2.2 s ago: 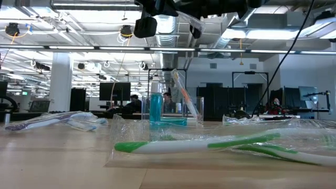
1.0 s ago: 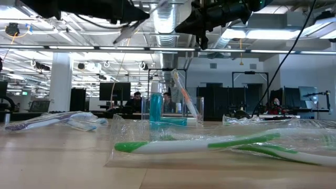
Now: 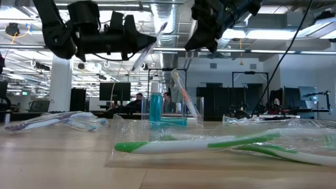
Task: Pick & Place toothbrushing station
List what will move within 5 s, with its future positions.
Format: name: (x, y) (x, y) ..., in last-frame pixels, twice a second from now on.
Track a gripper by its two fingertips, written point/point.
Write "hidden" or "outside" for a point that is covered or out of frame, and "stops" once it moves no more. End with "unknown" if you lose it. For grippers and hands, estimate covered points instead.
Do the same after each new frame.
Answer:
wrapped purple toothbrush: (150, 47) (156, 58) (160, 61) (163, 71) (166, 78) (167, 80) (167, 81) (164, 91) (161, 94) stops
robot's left gripper: (156, 40)/(156, 40) (161, 53)/(161, 53) (164, 57)/(164, 57) (167, 65)/(167, 65) (171, 75)/(172, 75) (171, 76)/(172, 75) (171, 78)/(172, 77) (171, 79)/(173, 76) (170, 75)/(173, 71) (158, 60)/(160, 57) (148, 53)/(148, 49)
robot's right gripper: (186, 49)/(186, 49) (186, 45)/(186, 45) (186, 42)/(186, 42) stops

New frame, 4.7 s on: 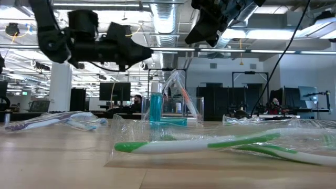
blue mouthwash bottle: (156, 105) (156, 105) (156, 105) (156, 105) (156, 105) (156, 105) (156, 105) (156, 105) (156, 105) (156, 103) (159, 87)
robot's left gripper: (152, 55)/(153, 51) (149, 51)/(148, 46) (146, 56)/(143, 51) (155, 72)/(153, 67) (156, 75)/(153, 71) (156, 78)/(154, 72) (163, 89)/(161, 85) (163, 89)/(161, 86) (162, 89)/(161, 87) (162, 89)/(161, 87) (164, 71)/(164, 69)

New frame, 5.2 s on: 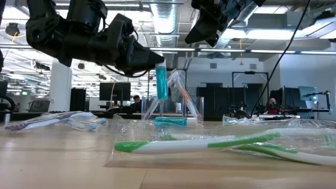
blue mouthwash bottle: (161, 77) (169, 76) (170, 77) (168, 79) (169, 77) (168, 80) (167, 82) (167, 84) (168, 87) (168, 94) (168, 102)
robot's left gripper: (164, 63)/(164, 61) (171, 63)/(172, 61) (171, 65)/(173, 63) (169, 67)/(171, 65) (170, 65)/(173, 64) (169, 72)/(171, 71) (168, 73)/(170, 72) (169, 72)/(171, 71) (168, 77)/(171, 76) (169, 90)/(171, 89) (169, 94)/(172, 92)

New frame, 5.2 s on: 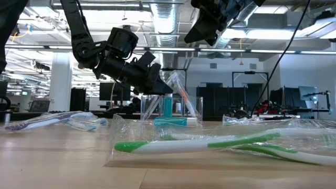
wrapped green toothbrush: (248, 122) (248, 122) (248, 122) (248, 122) (248, 122) (248, 122) (248, 122) (246, 122) (242, 122) (240, 121) (229, 87)
robot's left gripper: (169, 93)/(172, 92) (170, 88)/(173, 86) (171, 74)/(174, 72) (174, 67)/(176, 64) stops
robot's right gripper: (186, 41)/(186, 41) (186, 41)/(186, 41) (192, 51)/(192, 51) (211, 71)/(211, 71) (220, 79)/(220, 79) (225, 96)/(225, 96) (232, 113)/(231, 112) (230, 126)/(228, 124) (227, 124)/(227, 124) (226, 121)/(226, 121) (214, 79)/(214, 79)

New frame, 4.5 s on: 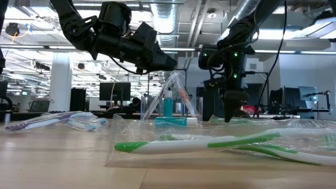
wrapped green toothbrush: (240, 121) (229, 87) (223, 69) (209, 50) (198, 31) (198, 19) (196, 20) (185, 18) (174, 13) (166, 8) (166, 8)
robot's left gripper: (174, 67)/(177, 64) (174, 67)/(177, 64) (174, 67)/(177, 64) (174, 67)/(177, 64) (176, 66)/(178, 62) (178, 55)/(179, 49) (175, 32)/(175, 23) (171, 33)/(170, 22) (169, 32)/(167, 21) (167, 30)/(166, 18) (171, 16)/(169, 4)
robot's right gripper: (226, 121)/(226, 121) (214, 79)/(214, 79) (210, 60)/(210, 60) (196, 40)/(196, 40) (188, 14)/(188, 14) outside (186, 17)/(186, 17) (177, 9)/(177, 9) (160, 8)/(160, 8) (155, 2)/(155, 2) (155, 2)/(155, 2)

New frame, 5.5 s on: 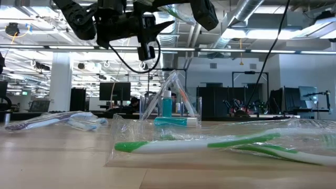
wrapped green toothbrush: (166, 8) (165, 9) (165, 10) (164, 12) (163, 20) (164, 27) (158, 39) (142, 46) (138, 45) (141, 51) (144, 56)
robot's left gripper: (174, 21)/(172, 9) (184, 23)/(182, 10) (185, 18)/(184, 10) (185, 13)/(184, 11) (184, 16)/(183, 14) (184, 19)/(184, 18) (175, 44)/(174, 43) (153, 40)/(153, 39) (147, 39)/(147, 38) (151, 46)/(151, 46) (152, 54)/(152, 54)
robot's right gripper: (155, 3)/(155, 3) (155, 4)/(155, 3) (155, 4)/(155, 4) (157, 11)/(156, 7) (166, 9)/(165, 1) (185, 23)/(184, 18) (198, 34)/(198, 30) (196, 44)/(197, 41) (200, 52)/(202, 49) (201, 57)/(203, 54) (201, 57)/(203, 55)

